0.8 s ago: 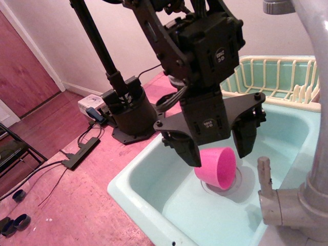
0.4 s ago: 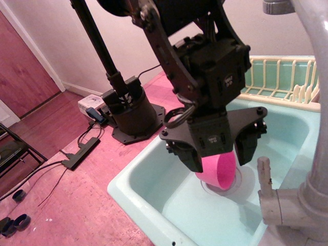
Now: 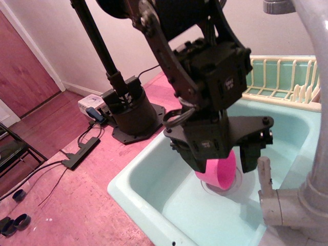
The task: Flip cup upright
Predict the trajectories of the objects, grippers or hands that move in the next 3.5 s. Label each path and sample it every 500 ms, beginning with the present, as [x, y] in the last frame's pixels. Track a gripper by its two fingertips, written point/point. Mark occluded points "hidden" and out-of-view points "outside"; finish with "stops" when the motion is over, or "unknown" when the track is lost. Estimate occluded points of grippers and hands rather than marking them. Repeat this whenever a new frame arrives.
black robot gripper: [202, 172]/[246, 172] [190, 170]/[229, 171] [182, 169]/[219, 171] [181, 170]/[218, 171] [180, 171]/[217, 171] [178, 171]/[215, 170] [174, 167]/[212, 165] [170, 163]/[209, 159]

